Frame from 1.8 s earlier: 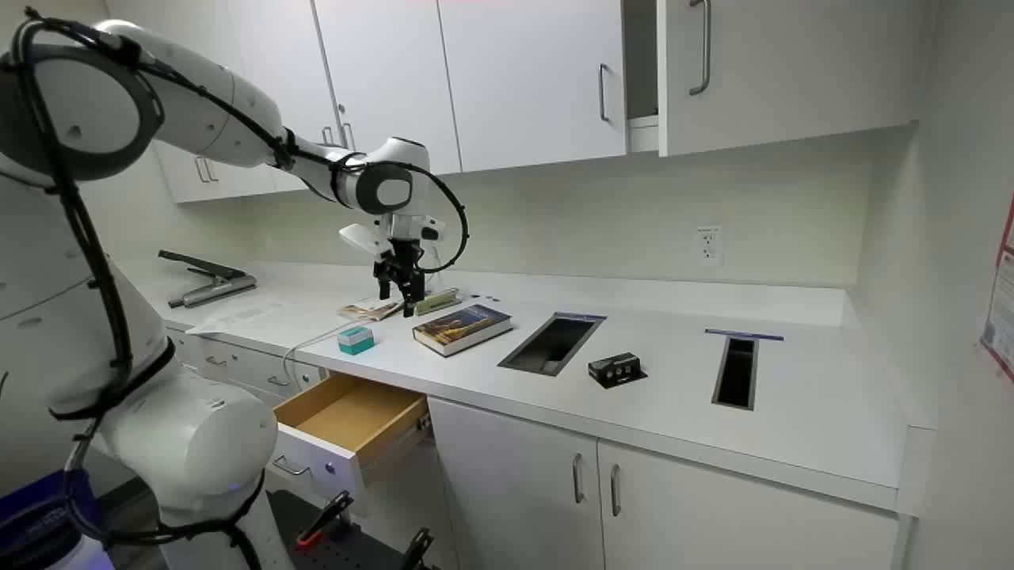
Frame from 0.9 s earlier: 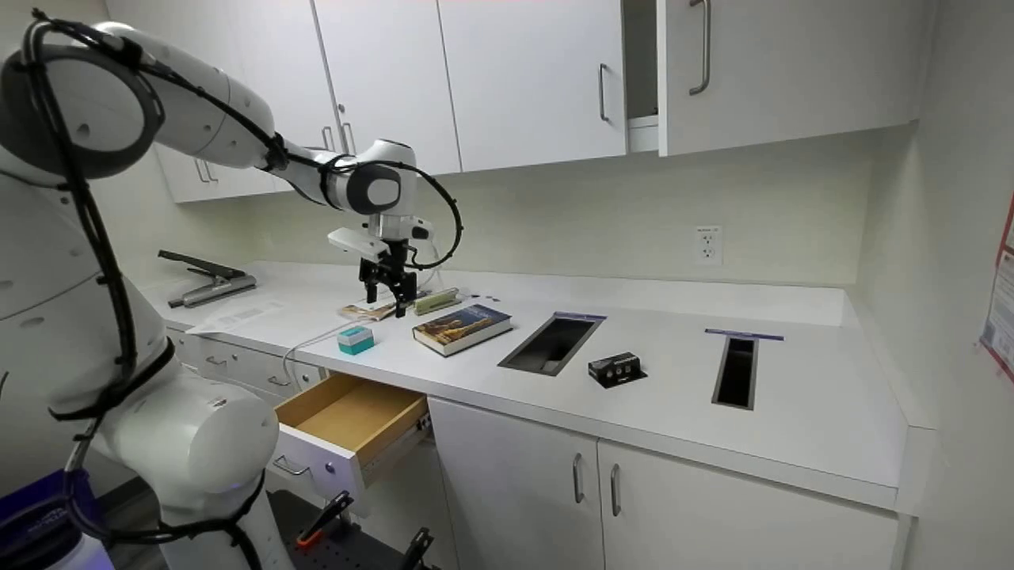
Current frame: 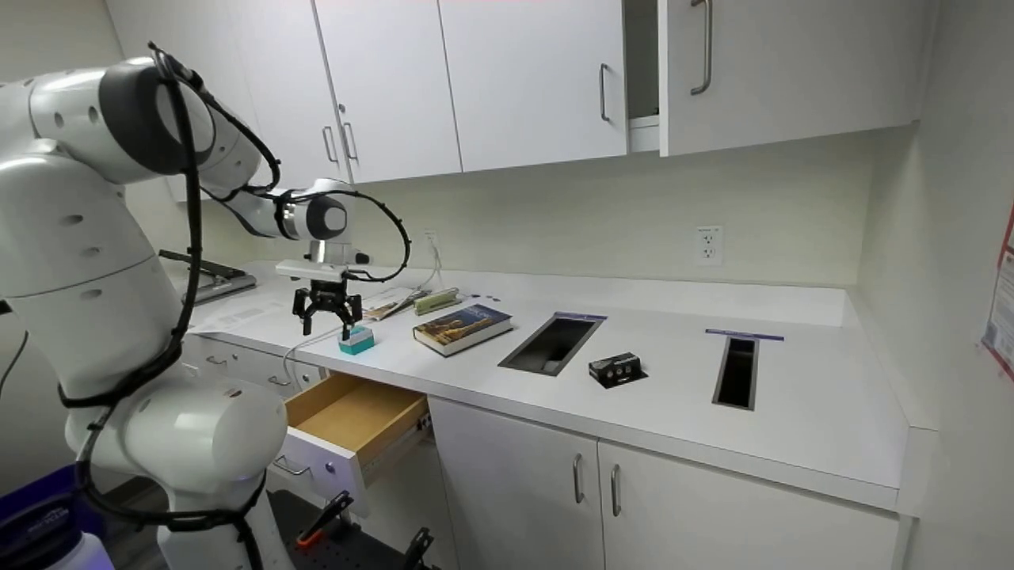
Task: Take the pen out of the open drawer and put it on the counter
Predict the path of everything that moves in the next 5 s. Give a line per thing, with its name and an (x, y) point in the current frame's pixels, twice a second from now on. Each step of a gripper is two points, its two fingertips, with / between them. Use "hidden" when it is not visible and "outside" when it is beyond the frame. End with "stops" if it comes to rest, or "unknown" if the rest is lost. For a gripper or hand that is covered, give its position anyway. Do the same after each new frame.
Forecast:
gripper: (345, 340)/(309, 335) (357, 345)/(317, 350) (346, 354)/(307, 364) (337, 355)/(300, 367) (341, 361)/(311, 373) (338, 368)/(322, 381) (338, 372)/(323, 384) (347, 379)/(348, 390) (354, 387)/(364, 398) (354, 389)/(365, 399) (361, 390)/(374, 401)

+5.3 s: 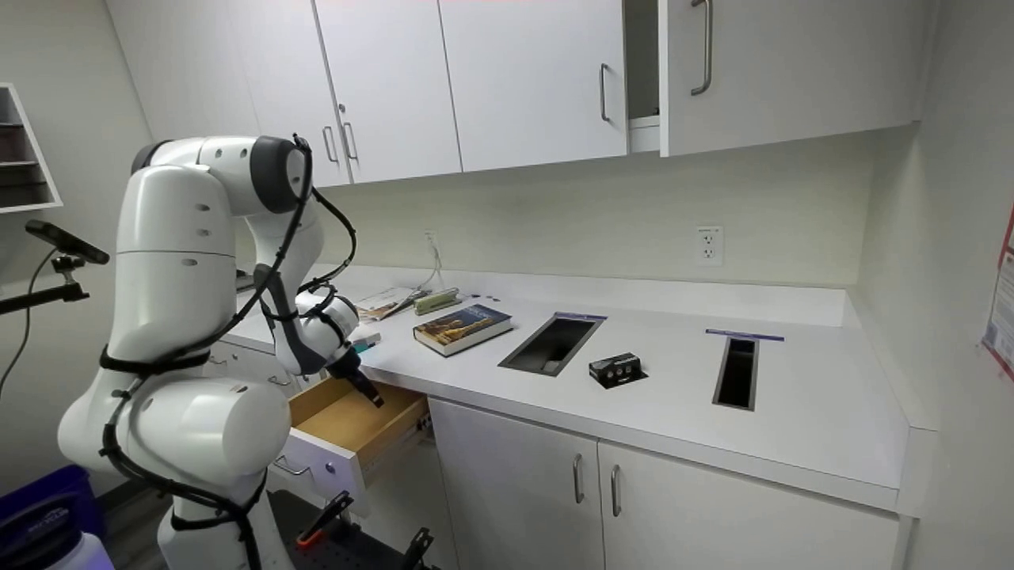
red pen: hidden hidden hidden hidden hidden hidden hidden hidden (370, 418) (358, 392) (368, 357)
gripper: (366, 393)/(379, 405) (373, 400)/(387, 413) (382, 406)/(394, 419) (390, 409)/(400, 421) (395, 410)/(405, 422) (403, 414)/(409, 423) (407, 418)/(408, 420) (390, 422)/(391, 424) (354, 421)/(354, 424) (336, 396)/(336, 398) (349, 354)/(348, 357)

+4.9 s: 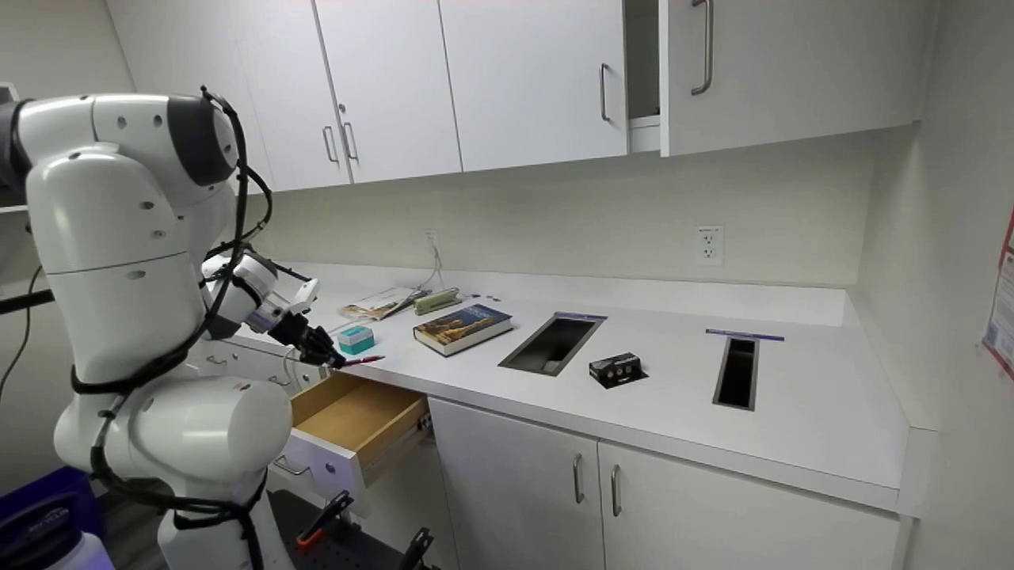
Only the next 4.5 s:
red pen: (361, 361) (385, 345) (388, 344) (392, 341) (395, 343) (390, 351) stops
gripper: (342, 363)/(341, 366) (367, 344)/(365, 348) (373, 341)/(370, 345) (379, 337)/(377, 341) (383, 339)/(381, 343) (386, 335)/(377, 348) (386, 328)/(372, 350) (382, 332)/(370, 352) (382, 332)/(371, 352) (375, 318)/(365, 339)

